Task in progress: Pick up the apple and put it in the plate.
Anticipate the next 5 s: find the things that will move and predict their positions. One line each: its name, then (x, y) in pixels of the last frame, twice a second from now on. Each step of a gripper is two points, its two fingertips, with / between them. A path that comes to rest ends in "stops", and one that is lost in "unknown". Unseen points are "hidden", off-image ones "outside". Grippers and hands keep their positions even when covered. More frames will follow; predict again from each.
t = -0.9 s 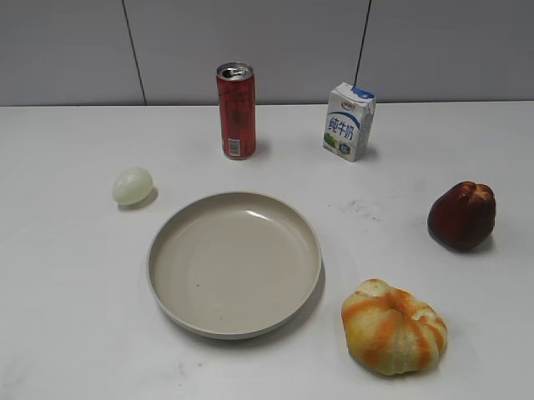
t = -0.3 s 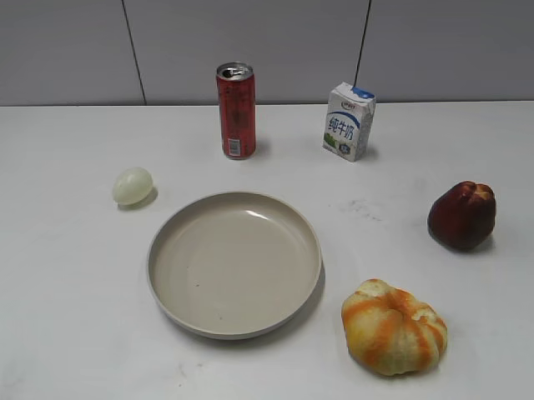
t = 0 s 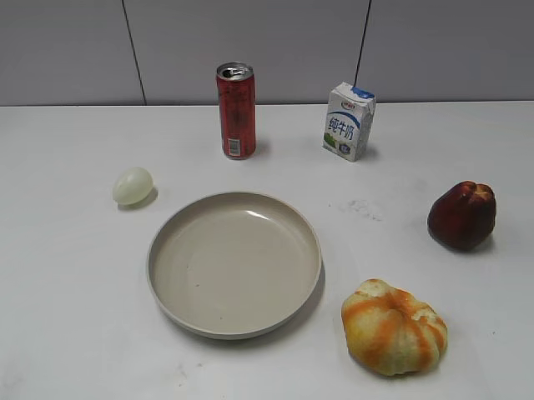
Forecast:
dark red apple: (462, 216) (462, 216) (462, 216) (460, 201) (396, 183) (228, 220) (239, 248) stops
robot's right gripper: outside (532, 145)/outside (465, 171)/(513, 171) (453, 200)/(498, 199) (382, 162)/(424, 153) (210, 218)/(249, 194) (224, 246)/(268, 217) (334, 119)/(379, 106) (498, 99)/outside outside outside

